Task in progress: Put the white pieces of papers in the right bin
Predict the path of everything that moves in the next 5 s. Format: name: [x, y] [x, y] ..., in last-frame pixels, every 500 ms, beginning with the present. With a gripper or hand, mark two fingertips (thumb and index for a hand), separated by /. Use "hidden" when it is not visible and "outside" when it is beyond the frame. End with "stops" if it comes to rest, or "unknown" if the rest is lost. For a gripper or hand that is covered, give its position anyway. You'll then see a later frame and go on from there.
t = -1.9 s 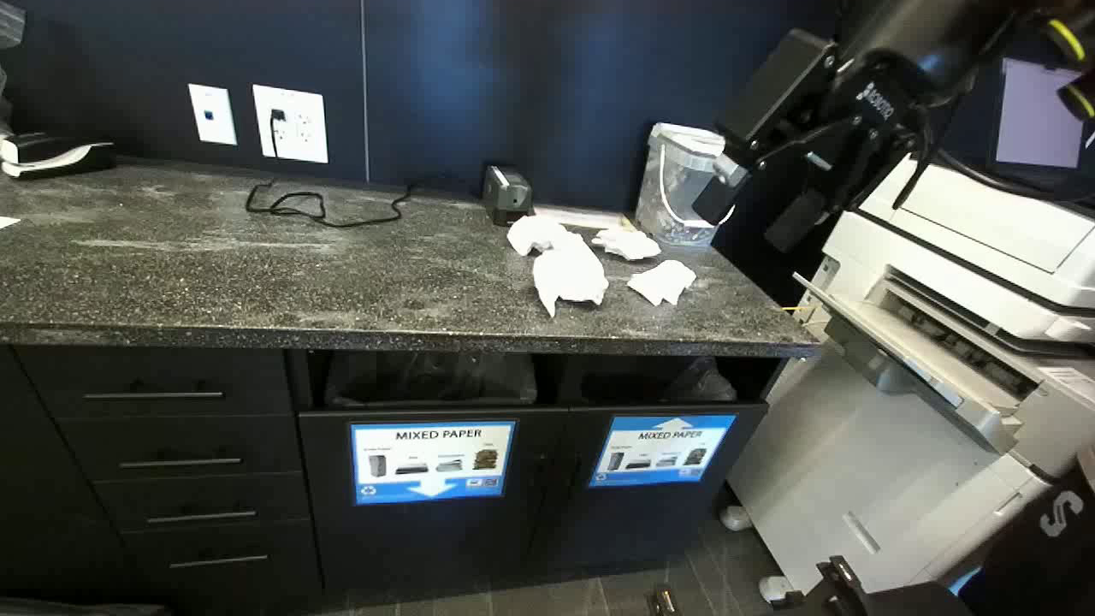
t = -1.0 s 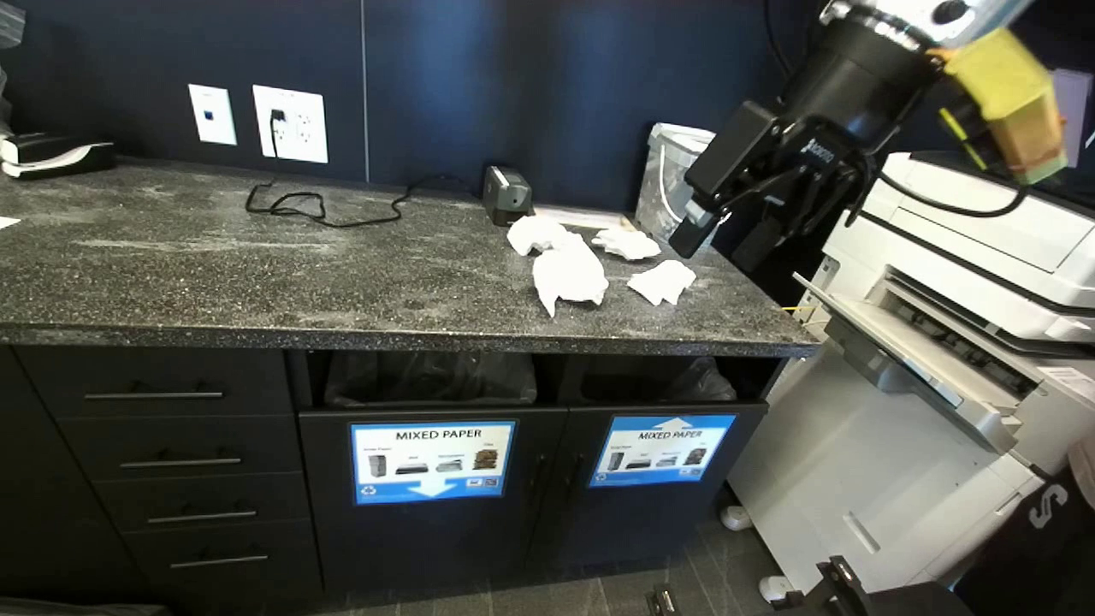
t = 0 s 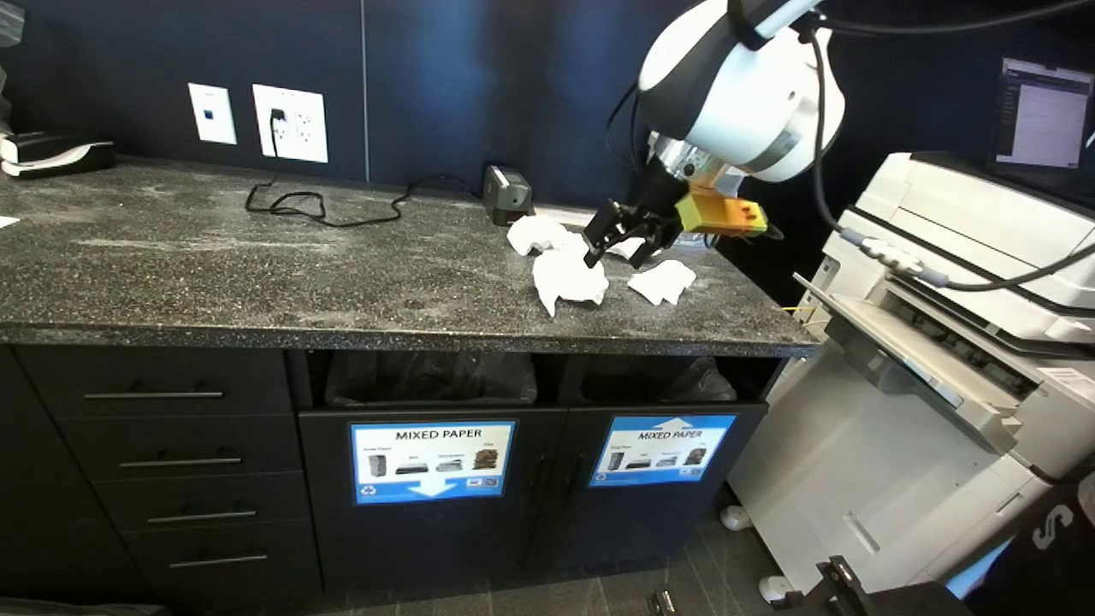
large crumpled white paper: [570, 275] [570, 275] [570, 275] [569, 278] [572, 279] [578, 280] [586, 285] [602, 304] [616, 324] [627, 376] [636, 429]
gripper: [633, 263]/[591, 265] [608, 260]/[571, 263] [598, 266]/[564, 271] [590, 270]/[559, 277] [582, 274]/[565, 279] [578, 283]/[573, 285] [582, 290]/[576, 292] [600, 307]/[593, 310] [616, 331]/[609, 333] [627, 362]/[619, 365] [647, 438]/[639, 440]

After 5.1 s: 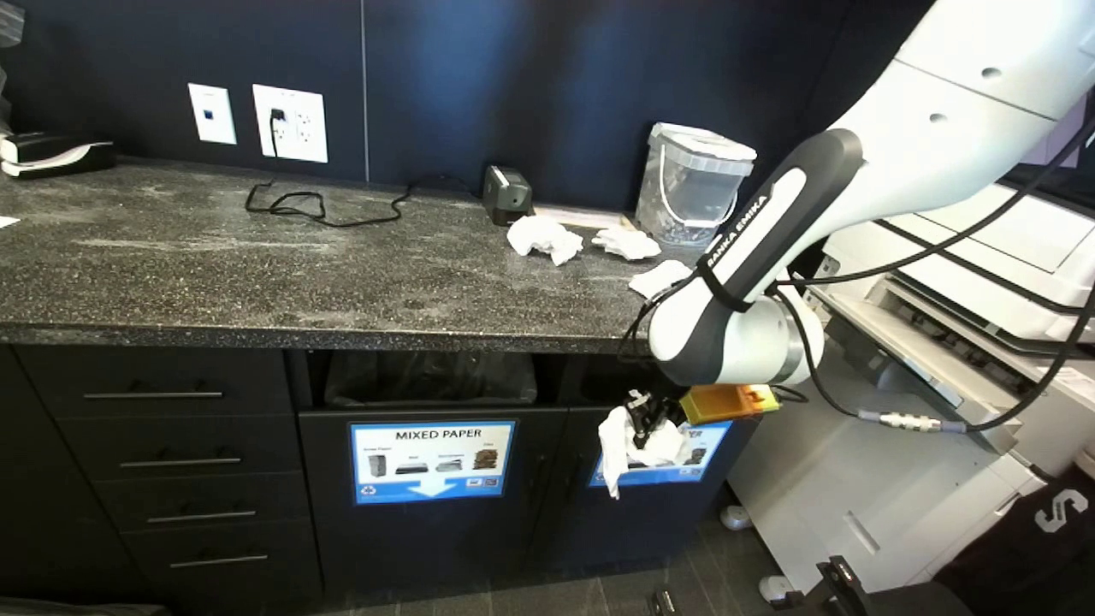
large crumpled white paper: [638, 443] [640, 443] [641, 427] [642, 407] [640, 389] [635, 380] [629, 375] [625, 376] [621, 376] hidden hidden
gripper: [646, 441]/[638, 443] [648, 437]/[639, 439] [652, 426]/[644, 427] [648, 400]/[640, 401] [649, 389]/[641, 390] [641, 376]/[634, 377] [635, 376]/[628, 376] [633, 379]/[625, 380] [645, 368]/[616, 374] [653, 350]/[617, 359] [661, 364]/[625, 375]

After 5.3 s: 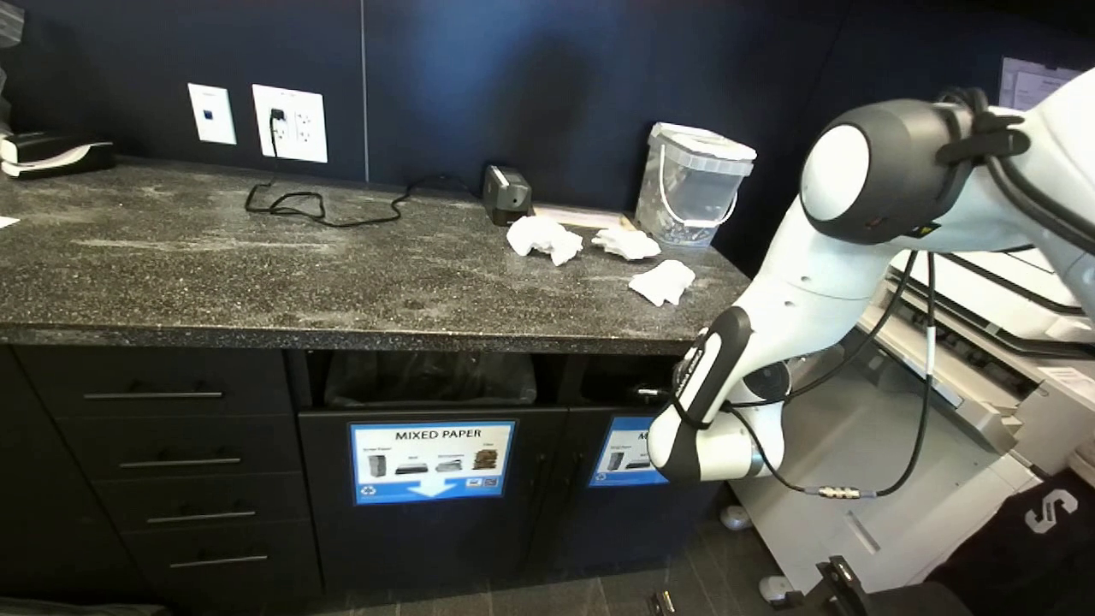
gripper: [671, 381]/[634, 394] [686, 391]/[649, 405] [702, 338]/[663, 348] [683, 285]/[643, 286] [642, 238]/[608, 245] [610, 214]/[585, 230] [576, 207]/[559, 230] [562, 217]/[549, 242] [561, 223]/[548, 249] [561, 229]/[550, 256] [558, 234]/[550, 251]

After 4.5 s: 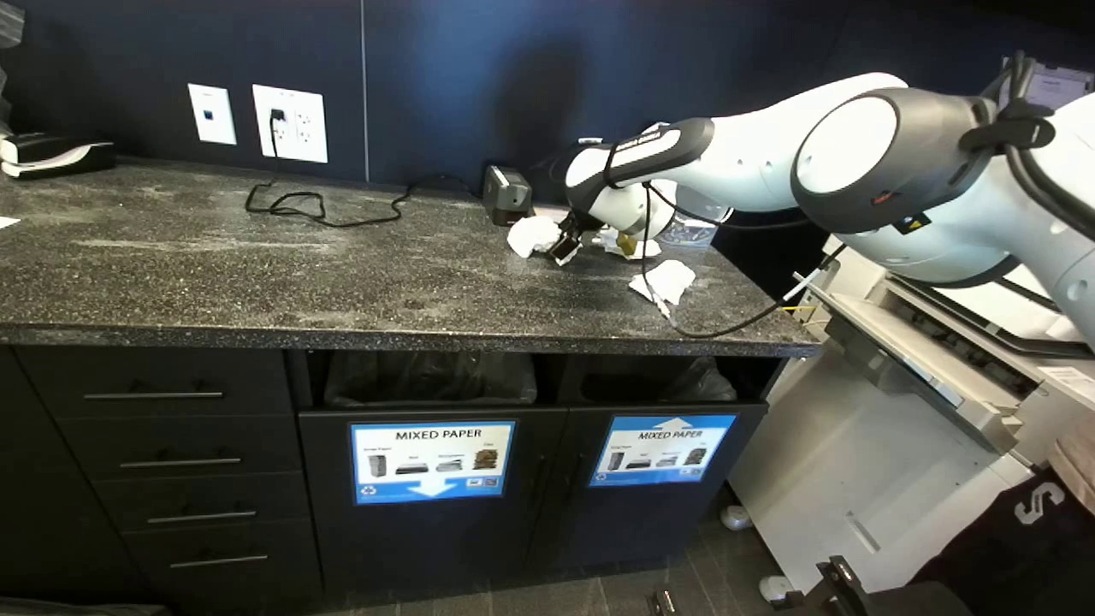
crumpled white paper: [544, 238] [543, 238] [546, 240] [543, 249] [540, 265] [563, 286] [602, 312] [649, 358] [654, 400] [657, 404] [653, 394]
gripper: [561, 229]/[550, 256] [558, 233]/[550, 251] [555, 246]/[553, 251] [553, 258]/[553, 261] [551, 275]/[550, 277] [573, 298]/[571, 301] [610, 324]/[606, 326] [650, 370]/[645, 372] [658, 418]/[652, 419] [657, 421]/[652, 421] [645, 399]/[640, 399]

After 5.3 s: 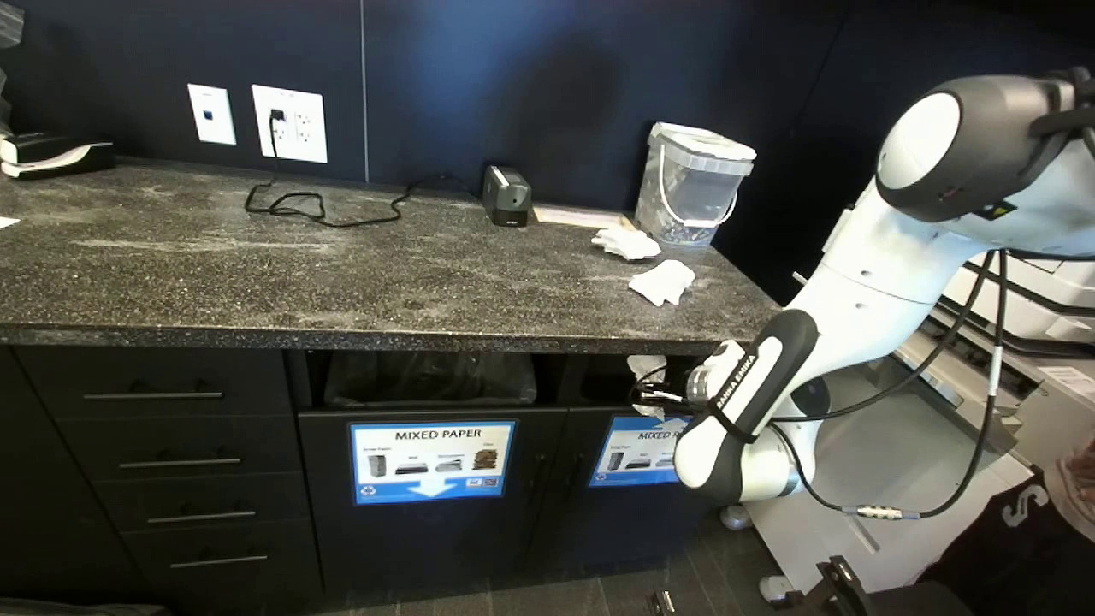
crumpled white paper: [650, 387] [644, 378] [637, 370] [633, 368] [627, 368] hidden hidden hidden hidden hidden hidden
flat white printer sheet: hidden hidden hidden hidden hidden hidden hidden [942, 346] [927, 344] stops
gripper: [642, 394]/[638, 394] [635, 391]/[631, 391] [628, 366]/[624, 367] [626, 378]/[622, 378] [632, 380]/[621, 381] [654, 374]/[622, 375] [671, 378]/[633, 380] [706, 374]/[665, 381] [725, 345]/[685, 353] [725, 344]/[684, 344] [733, 326]/[692, 330]

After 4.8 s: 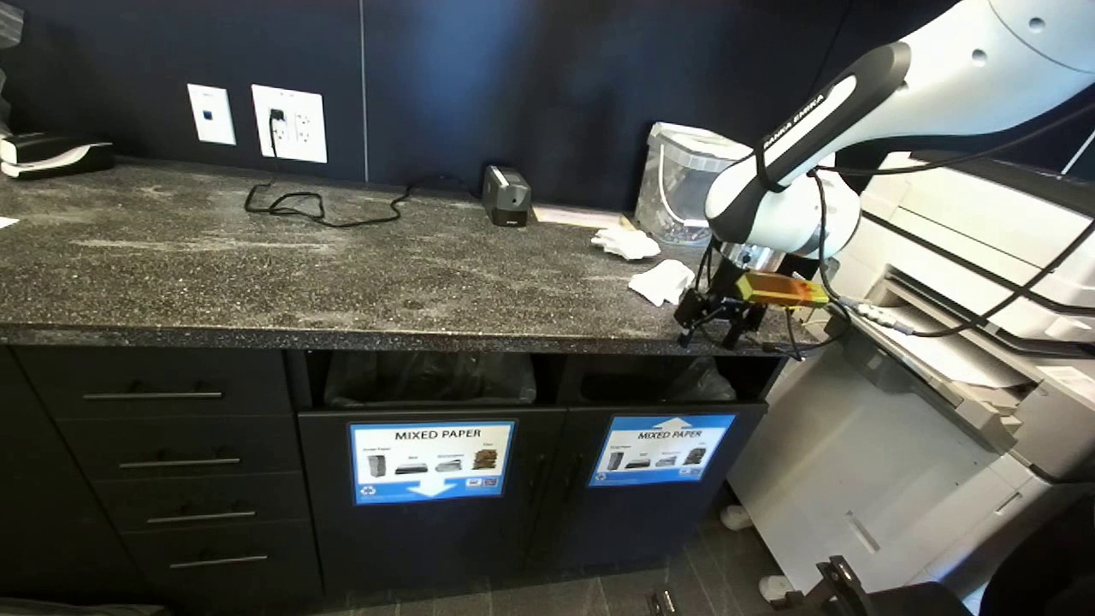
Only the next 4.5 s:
flat white printer sheet: [919, 342] [919, 342] [944, 320] [1071, 209] hidden hidden hidden hidden hidden hidden
human hand: outside [992, 351]/[980, 347] [909, 339]/[883, 315] outside outside outside outside outside outside outside
gripper: [725, 346]/[684, 344] [728, 262]/[690, 273] [715, 230]/[675, 230] [706, 253]/[664, 248] [693, 274]/[652, 267] [692, 277]/[651, 270] [692, 281]/[651, 273] [687, 285]/[654, 279] [674, 292]/[663, 290] [671, 293]/[663, 293]

